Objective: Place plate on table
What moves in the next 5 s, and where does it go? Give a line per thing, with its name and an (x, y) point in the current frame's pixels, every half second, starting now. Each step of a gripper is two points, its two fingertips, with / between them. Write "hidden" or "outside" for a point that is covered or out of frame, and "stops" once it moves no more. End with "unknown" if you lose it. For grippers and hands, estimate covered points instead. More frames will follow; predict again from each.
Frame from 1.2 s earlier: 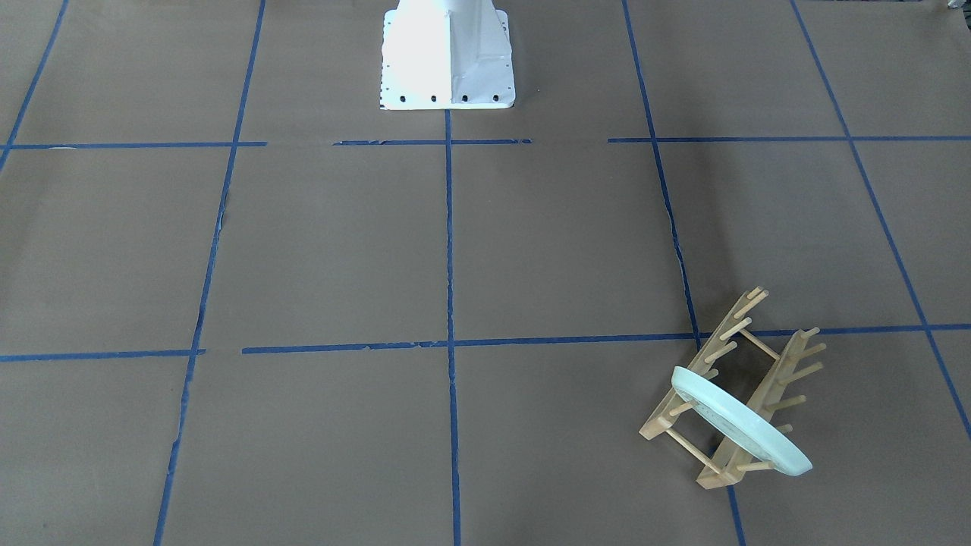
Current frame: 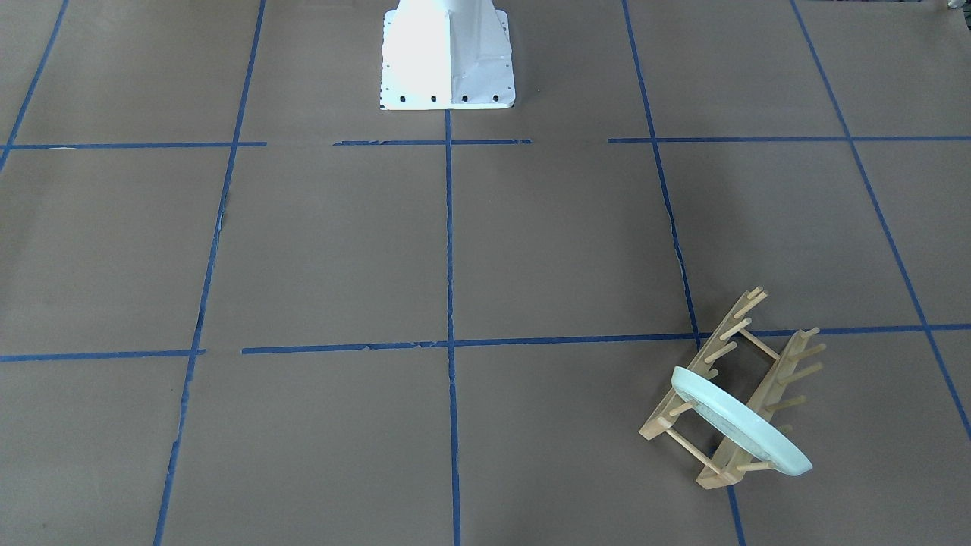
pale green plate: (740, 420) (740, 420) (740, 420) (740, 420) (740, 420) (740, 420) (740, 420) (761, 407) (788, 390) (742, 346) (651, 285)
robot's left gripper: outside outside (926, 293)/(902, 296) (839, 350)/(861, 377) (781, 393)/(808, 430) (761, 403)/(782, 438) (765, 427)/(780, 456) (775, 447)/(776, 448) (834, 429)/(834, 429) (796, 364)/(797, 365) (635, 307)/(634, 308)

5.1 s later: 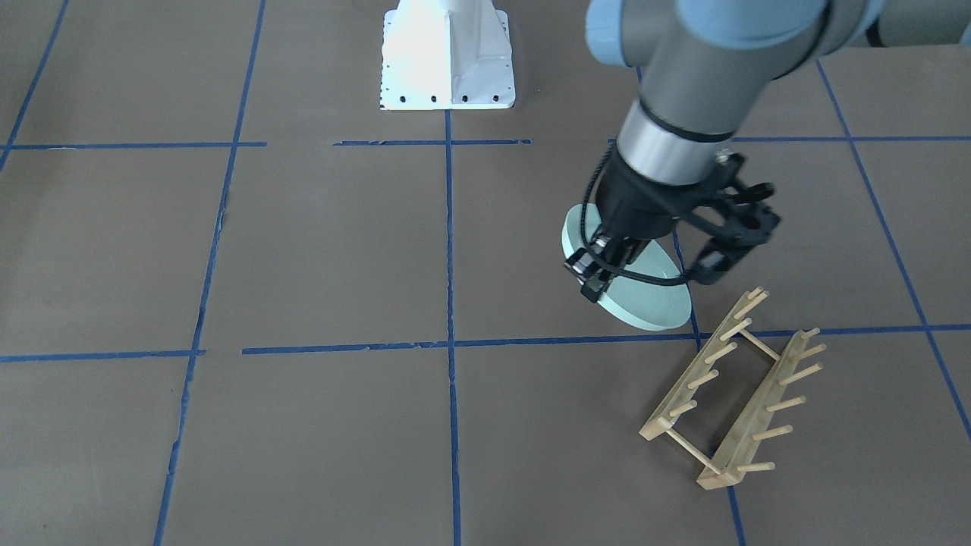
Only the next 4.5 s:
pale green plate: (627, 268) (606, 247) (584, 226) (579, 225) stops
robot's left gripper: (596, 294)/(595, 295) (557, 249)/(556, 249) (537, 241)/(536, 241) (543, 241)/(522, 251) (610, 243)/(551, 257) (859, 268)/(785, 264) outside outside outside outside

